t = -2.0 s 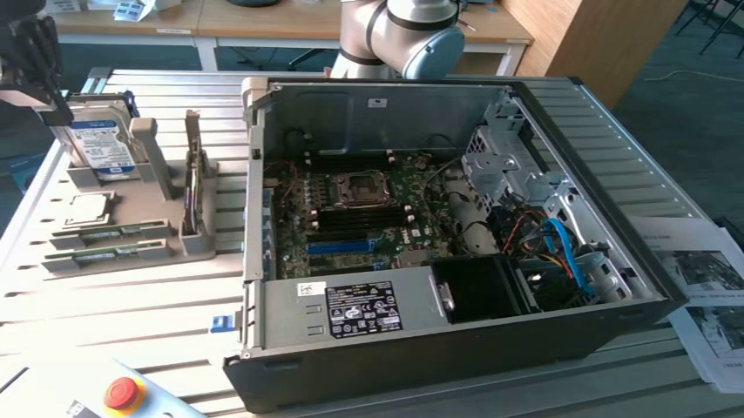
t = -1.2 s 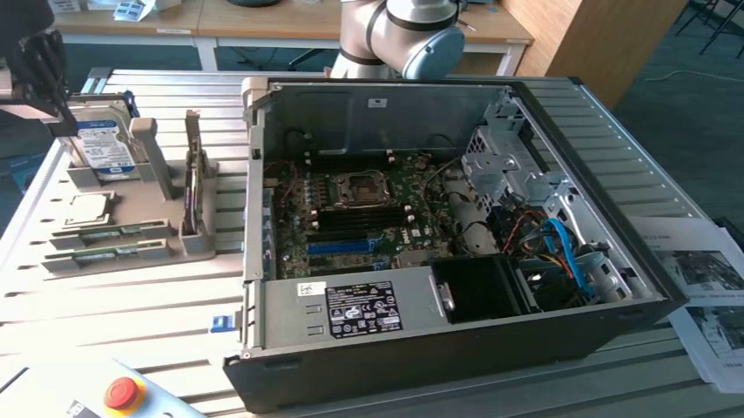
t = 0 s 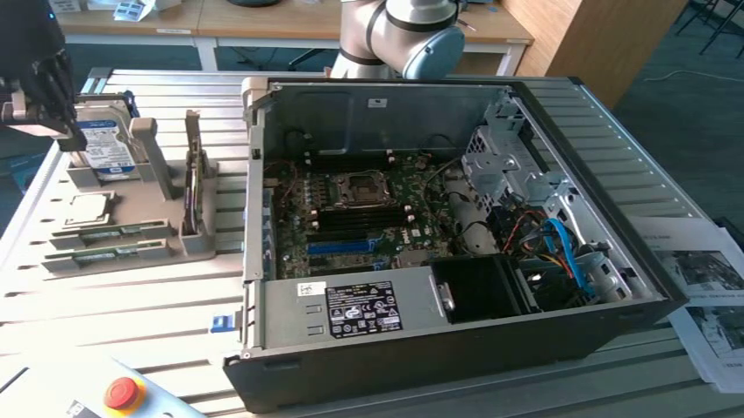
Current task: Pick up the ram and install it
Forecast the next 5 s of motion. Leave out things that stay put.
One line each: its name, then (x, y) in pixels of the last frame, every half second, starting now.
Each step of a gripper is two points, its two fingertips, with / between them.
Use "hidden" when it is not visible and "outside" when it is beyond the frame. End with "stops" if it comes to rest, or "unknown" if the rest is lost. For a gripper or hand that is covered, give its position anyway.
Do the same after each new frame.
gripper: (79, 149)/(79, 149) (82, 154)/(82, 154) (82, 154)/(82, 154) (82, 154)/(82, 155) (83, 150)/(81, 158) (86, 155)/(84, 163) (89, 160)/(86, 168) (88, 161)/(86, 169) (86, 167)/(84, 175) (84, 174)/(81, 182) (81, 180)/(79, 189)

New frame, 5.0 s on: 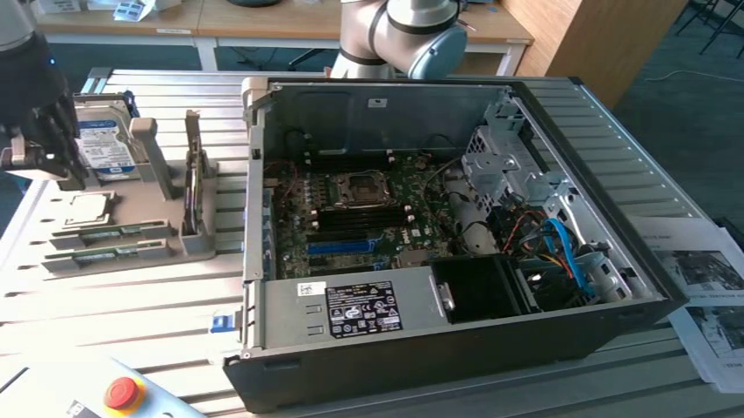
gripper: (81, 180)/(79, 189) (79, 187)/(76, 196) (78, 188)/(76, 197) (81, 192)/(79, 201) (84, 197)/(82, 206) (87, 202)/(85, 211) (90, 207)/(88, 216) (93, 212)/(91, 220) (96, 216)/(94, 225) stops

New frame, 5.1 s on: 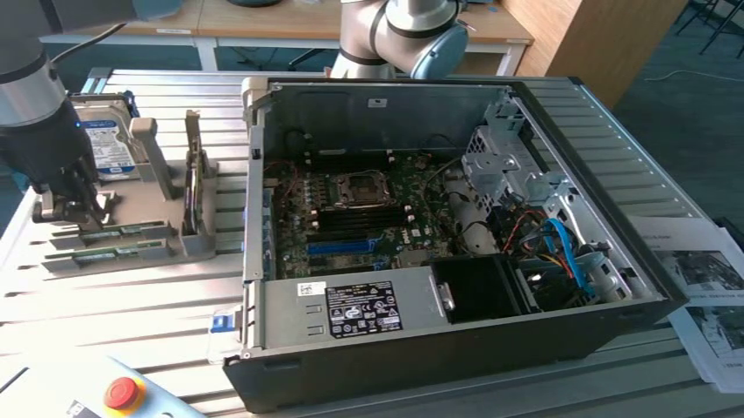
gripper: (98, 220)/(97, 228) (98, 220)/(96, 228) (98, 220)/(96, 228) (97, 223)/(95, 232) (96, 228)/(94, 237) (96, 229)/(94, 238) (98, 233)/(97, 242) (101, 238)/(100, 246) stops

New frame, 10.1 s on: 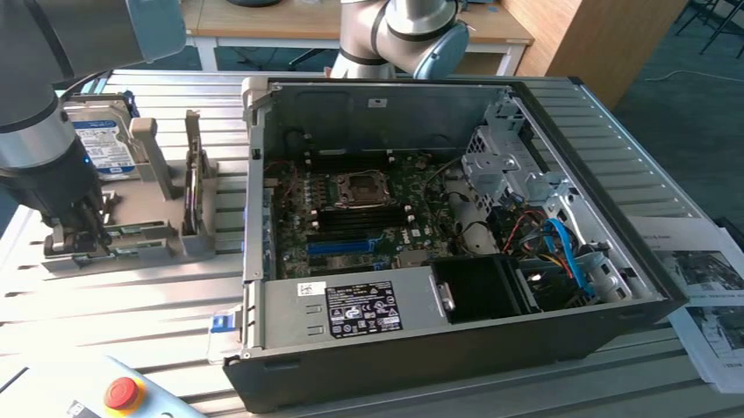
gripper: (105, 245)/(103, 254) (105, 245)/(103, 254) (106, 245)/(105, 254) (109, 245)/(108, 253) (112, 244)/(110, 253) (114, 244)/(113, 253) stops

